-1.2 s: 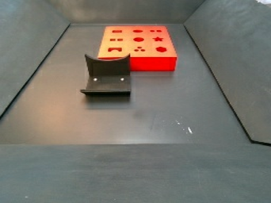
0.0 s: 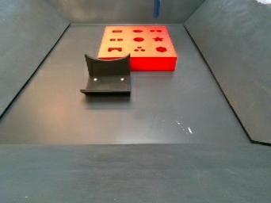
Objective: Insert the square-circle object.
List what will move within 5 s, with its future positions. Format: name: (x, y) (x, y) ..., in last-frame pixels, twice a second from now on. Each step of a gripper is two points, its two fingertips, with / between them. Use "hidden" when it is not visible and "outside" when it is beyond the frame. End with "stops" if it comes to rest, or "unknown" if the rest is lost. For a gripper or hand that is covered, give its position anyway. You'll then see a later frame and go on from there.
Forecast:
blue two-pronged square-circle peg: (157, 4) (157, 7) (156, 11) (155, 12) (155, 11) (156, 14) (157, 16) (157, 16) (157, 18) (154, 24) (154, 27)
robot gripper: outside outside (158, 10)/(155, 8) (157, 9)/(155, 8) (156, 9)/(155, 8) (157, 12)/(156, 11) (157, 15)/(156, 13) (158, 16)/(157, 14) (158, 17)/(156, 16) (154, 23)/(154, 21) (155, 27)/(154, 25)

